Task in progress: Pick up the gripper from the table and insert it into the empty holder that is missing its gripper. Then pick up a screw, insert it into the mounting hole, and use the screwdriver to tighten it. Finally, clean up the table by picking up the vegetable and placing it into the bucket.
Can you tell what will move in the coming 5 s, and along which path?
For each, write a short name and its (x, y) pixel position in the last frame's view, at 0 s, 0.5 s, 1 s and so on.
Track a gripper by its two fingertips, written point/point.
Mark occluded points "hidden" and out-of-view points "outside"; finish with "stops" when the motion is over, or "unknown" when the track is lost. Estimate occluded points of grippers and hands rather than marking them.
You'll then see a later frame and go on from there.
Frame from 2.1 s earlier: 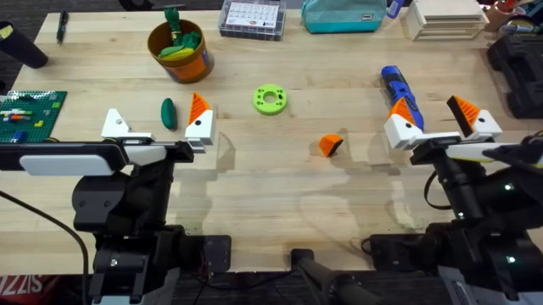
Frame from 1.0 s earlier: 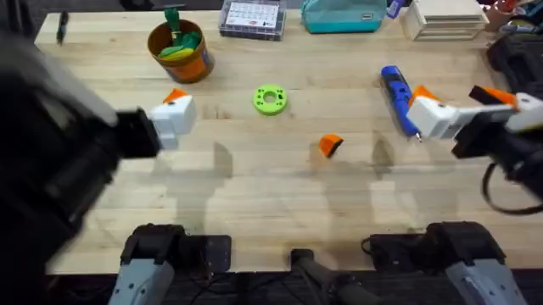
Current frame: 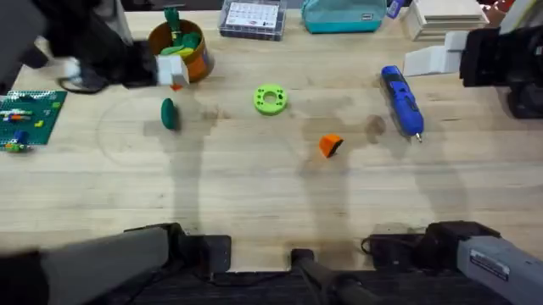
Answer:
left gripper: (107, 89)/(176, 90) (137, 118)/(195, 114) (159, 111)/(181, 112) (137, 118)/(197, 113) (112, 86)/(185, 81) (109, 96)/(190, 86) (127, 116)/(205, 105) (152, 113)/(220, 103) (163, 108)/(234, 112) (175, 103)/(248, 121) (191, 105)/(262, 134)
right gripper: (406, 71)/(456, 68) (406, 71)/(456, 68) (406, 71)/(456, 68) (406, 74)/(456, 70) (405, 99)/(455, 95) (405, 112)/(454, 107) stops

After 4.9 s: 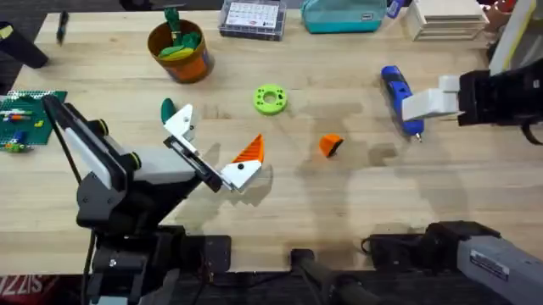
orange gripper fingertip: (331, 145) (331, 145) (331, 145) (331, 145) (331, 145) (331, 145) (327, 147) (325, 128) (294, 95) (252, 108) (230, 118)
left gripper: (191, 105)/(261, 133) (193, 105)/(263, 136) (193, 105)/(263, 136) (193, 105)/(263, 136) (193, 105)/(263, 136) (193, 105)/(263, 136) (193, 105)/(263, 136) (193, 105)/(263, 136) (199, 106)/(267, 142) (204, 108)/(270, 147) (204, 108)/(270, 147)
right gripper: (405, 114)/(454, 109) (405, 114)/(454, 109) (404, 112)/(453, 108) (355, 134)/(396, 117) (319, 154)/(354, 131) (310, 161)/(339, 141) (318, 152)/(330, 144) (320, 130)/(327, 124) (294, 87)/(301, 99) (257, 99)/(265, 113) (238, 108)/(245, 122)

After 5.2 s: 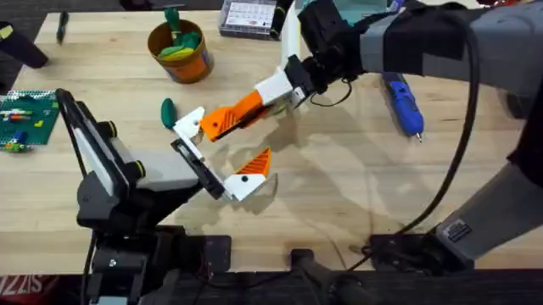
orange gripper fingertip: (221, 122) (221, 125) (218, 125) (216, 125) (219, 125) (225, 130) stops
left gripper: (204, 108)/(270, 147) (204, 108)/(271, 147) (206, 109)/(271, 150) (219, 112)/(272, 154) (243, 116)/(273, 158) (253, 125)/(278, 167) stops
right gripper: (230, 111)/(238, 125) (226, 114)/(235, 127) (221, 113)/(231, 127) (214, 114)/(227, 128) (210, 113)/(228, 128) (229, 105)/(247, 132) (252, 110)/(271, 132) (273, 119)/(302, 121) (283, 101)/(313, 93) (276, 96)/(301, 84) (273, 102)/(290, 91)

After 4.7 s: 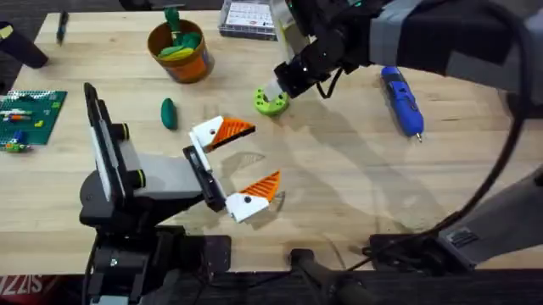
small black screw: (280, 97) hidden hidden hidden hidden hidden (279, 97) (275, 85) (257, 69) hidden hidden
right gripper: (271, 101)/(294, 88) (274, 103)/(288, 92) (273, 103)/(285, 94) (274, 103)/(285, 94) (275, 101)/(283, 95) (275, 98)/(278, 95) (277, 97)/(280, 94) (273, 84)/(277, 81) (255, 69)/(259, 65) (212, 105)/(217, 102) (210, 126)/(214, 122)

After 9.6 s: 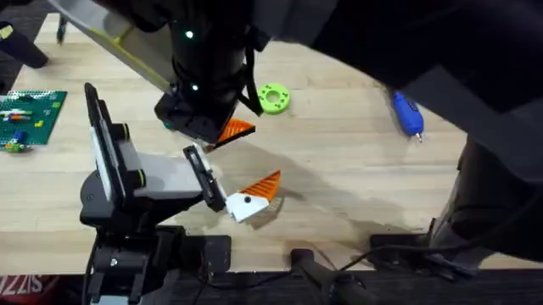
orange gripper fingertip: (227, 132) (227, 133) (227, 134) (230, 137) (240, 150) stops
small black screw: hidden hidden hidden (216, 138) (223, 152) stops
left gripper: (255, 128)/(280, 170) (255, 128)/(280, 170) (255, 129)/(280, 170) (258, 133)/(277, 165) (266, 145)/(270, 153) stops
right gripper: (210, 135)/(215, 131) (207, 140)/(218, 128) (204, 145)/(222, 125) (206, 138)/(239, 98) (254, 101)/(302, 66) (297, 92)/(346, 67) (337, 92)/(381, 76) (376, 92)/(416, 85) (378, 87)/(416, 78) (378, 93)/(414, 84) (377, 98)/(410, 90)

